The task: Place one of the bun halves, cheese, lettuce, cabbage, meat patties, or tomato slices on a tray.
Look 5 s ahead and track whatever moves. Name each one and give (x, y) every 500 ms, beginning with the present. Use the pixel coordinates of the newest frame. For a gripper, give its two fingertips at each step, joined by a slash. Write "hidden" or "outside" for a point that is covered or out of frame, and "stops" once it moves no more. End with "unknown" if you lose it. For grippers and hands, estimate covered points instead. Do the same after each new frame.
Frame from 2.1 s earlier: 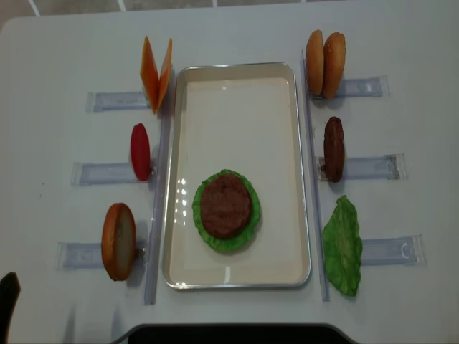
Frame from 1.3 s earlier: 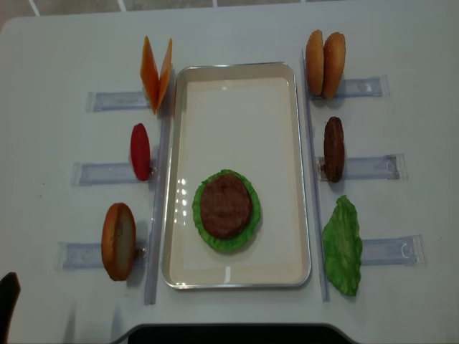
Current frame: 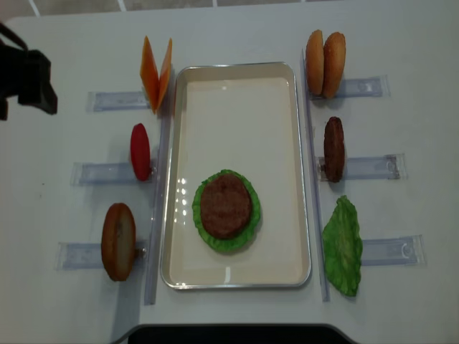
black robot gripper: (5, 120)/(55, 113) (46, 54)/(87, 48) (77, 39)/(113, 32) (101, 33)/(136, 25) (123, 40)/(159, 35) (145, 48)/(181, 45) (147, 60)/(182, 59) (148, 69)/(182, 70) (147, 68)/(177, 70) (151, 73)/(175, 75) (155, 77)/(171, 80)

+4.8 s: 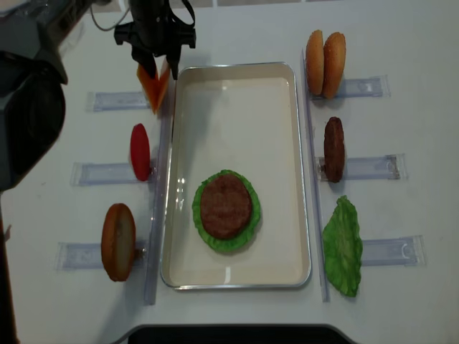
orange cheese slice: (164, 75) (161, 75) (180, 79) (200, 82) (212, 129) (218, 176) (221, 191) (222, 194) stops
black robot gripper: (153, 78)/(176, 80) (158, 76)/(166, 80) (179, 80)/(185, 80) (201, 84)/(204, 80) (213, 131)/(213, 129) (219, 178)/(216, 180) (222, 192)/(219, 193) (223, 195)/(220, 196) (223, 193)/(220, 193) (224, 194)/(221, 195) (226, 197)/(221, 197)

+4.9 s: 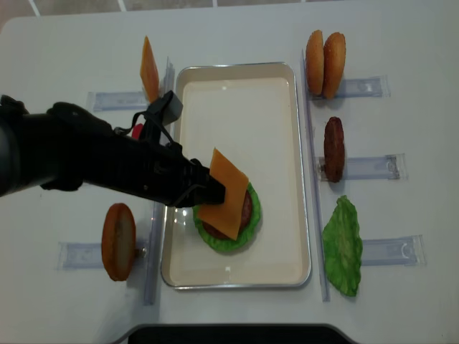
orange cheese slice: (223, 193) (218, 199) (217, 202) stops
black robot gripper: (225, 195)/(222, 196) (231, 204)/(218, 202) (218, 173)/(197, 173) (202, 133)/(173, 135) (123, 116)/(131, 118) (48, 109)/(88, 111) (12, 145)/(56, 144) (0, 249)/(41, 244) (0, 299)/(23, 293) (0, 278)/(4, 271) (0, 278)/(3, 271)

